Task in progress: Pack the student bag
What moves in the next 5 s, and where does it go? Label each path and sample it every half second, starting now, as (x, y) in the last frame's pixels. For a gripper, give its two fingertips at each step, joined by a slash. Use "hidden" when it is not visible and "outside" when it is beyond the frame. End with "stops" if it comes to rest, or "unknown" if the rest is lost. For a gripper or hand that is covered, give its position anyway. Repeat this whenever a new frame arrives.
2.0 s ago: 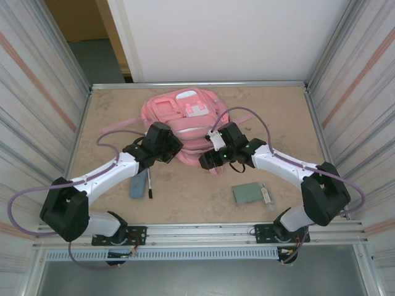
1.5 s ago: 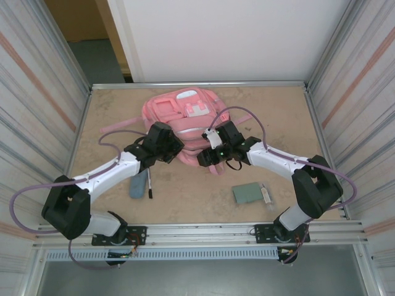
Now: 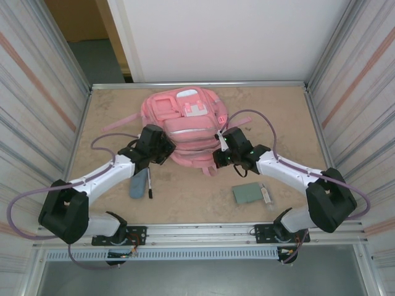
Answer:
robot's left gripper: (173, 146)/(173, 146) (162, 148)/(162, 148) (163, 150)/(163, 150) (163, 152)/(163, 152) (162, 153)/(163, 153) (162, 154)/(162, 154) (160, 151)/(160, 151) (142, 145)/(150, 137) (155, 176)/(166, 166) (164, 168)/(166, 166) (166, 163)/(166, 163)
robot's right gripper: (215, 157)/(215, 157) (218, 157)/(221, 157) (199, 163)/(206, 161) (196, 168)/(203, 166) (193, 173)/(199, 171) (202, 169)/(202, 169) (211, 163)/(211, 163) (184, 171)/(184, 171) (182, 175)/(182, 175) (186, 177)/(186, 177) (203, 170)/(203, 170)

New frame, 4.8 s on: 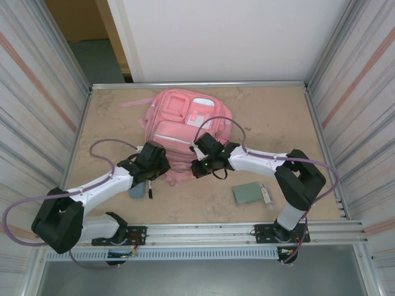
pink backpack: (187, 131) (189, 129) (191, 126) (193, 125) (194, 127) (193, 128) (193, 128) (195, 129) (199, 133) stops
robot's left gripper: (166, 164)/(166, 164) (162, 160)/(162, 160) (160, 150)/(160, 150) (169, 151)/(169, 151) (169, 155)/(170, 155) (170, 158)/(174, 157) (165, 155)/(176, 152) (171, 164)/(184, 164) (190, 172)/(203, 175) (198, 150)/(212, 153) (166, 154)/(180, 148)
robot's right gripper: (194, 173)/(194, 173) (215, 163)/(215, 163) (226, 152)/(226, 152) (236, 143)/(236, 143) (235, 142)/(235, 142) (241, 132)/(248, 133) (242, 137)/(250, 138) (225, 149)/(234, 149) (229, 132)/(238, 133) (252, 122)/(262, 124) (255, 124)/(268, 127)

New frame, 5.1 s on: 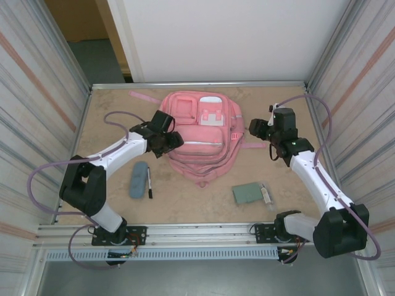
robot's left gripper: (166, 151)/(180, 143) (175, 149)/(183, 144) (176, 141)/(176, 140) (175, 138)/(176, 137) (175, 136)/(175, 136) (173, 138)/(174, 138) (172, 140)/(173, 140) (170, 144)/(171, 143) (172, 145)/(172, 145) (174, 145)/(174, 144) (176, 145)/(177, 144)
robot's right gripper: (254, 125)/(266, 127) (249, 128)/(261, 131) (237, 125)/(247, 122) (233, 136)/(237, 127) (232, 139)/(232, 131) (231, 138)/(231, 137) (232, 139)/(232, 139) (233, 148)/(233, 148) (229, 154)/(229, 154) (232, 155)/(232, 155) (222, 167)/(222, 167)

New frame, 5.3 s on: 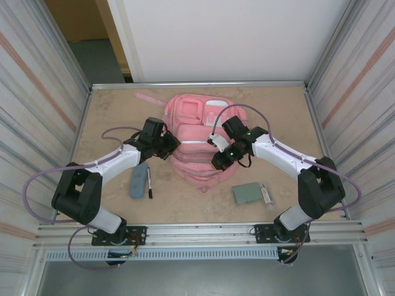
pink backpack: (205, 139) (208, 137) (208, 137) (208, 137) (209, 137) (211, 136) (213, 136) (215, 136) (214, 136) (212, 135) (209, 135)
robot's left gripper: (179, 145)/(179, 144) (185, 145)/(185, 145) (175, 141)/(182, 136) (182, 165)/(192, 165) (187, 168)/(193, 168) (201, 169)/(202, 169) (210, 167)/(210, 167) (213, 167)/(213, 167) (203, 167)/(203, 167) (180, 154)/(180, 154) (178, 149)/(178, 149)
robot's right gripper: (213, 167)/(213, 167) (195, 164)/(196, 164) (191, 163)/(198, 162) (221, 140)/(230, 138) (222, 142)/(231, 140) (226, 144)/(237, 145) (224, 152)/(235, 159) (221, 147)/(231, 154) (229, 144)/(229, 144) (226, 136)/(227, 136) (225, 136)/(225, 136)

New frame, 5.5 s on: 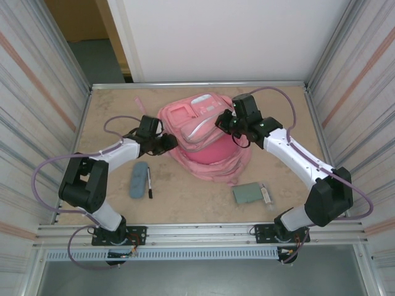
pink backpack: (207, 134) (205, 130) (200, 129) stops
blue glasses case: (138, 180) (138, 180) (138, 180) (138, 180) (138, 180) (140, 179) (148, 172) (166, 166) (178, 166) (202, 155) (239, 145)
white pen with black cap: (149, 183) (149, 183) (149, 183) (149, 183) (149, 183) (153, 183) (158, 182) stops
robot's left gripper: (172, 146)/(177, 144) (173, 132)/(178, 129) (157, 136)/(163, 133) (140, 178)/(153, 175) (129, 181)/(151, 175) (134, 184)/(148, 178) (140, 178)/(151, 173) (166, 168)/(176, 165) (178, 169)/(188, 168) (177, 161)/(191, 162) (176, 159)/(190, 156)
robot's right gripper: (217, 123)/(217, 123) (216, 117)/(216, 117) (210, 134)/(210, 134) (219, 148)/(236, 154) (224, 148)/(246, 154) (222, 148)/(243, 153) (213, 150)/(233, 154) (182, 142)/(196, 148) (173, 160)/(181, 164) (189, 149)/(195, 153) (245, 135)/(249, 140)

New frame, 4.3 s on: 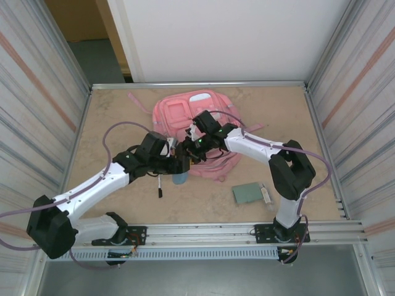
pink backpack: (198, 132) (198, 132) (202, 128) (203, 128) (203, 128) (205, 127) (209, 127) stops
blue glasses case: (180, 164) (235, 142) (244, 148) (243, 151) (242, 152) (240, 155) (232, 158) (227, 148) (224, 139) (220, 138) (217, 136)
robot's left gripper: (177, 167)/(189, 166) (176, 161)/(191, 160) (183, 150)/(193, 147) (187, 145)/(196, 142) (182, 147)/(193, 143) (190, 142)/(192, 141) (201, 128)/(201, 128) (203, 129)/(204, 129) stops
robot's right gripper: (175, 158)/(181, 162) (232, 133)/(236, 139) (245, 137)/(249, 143) (242, 141)/(246, 147) (241, 142)/(245, 147) (239, 146)/(243, 151) (230, 152)/(234, 158) (229, 137)/(232, 146) (228, 135)/(233, 146) (218, 132)/(224, 143) (220, 132)/(226, 141)

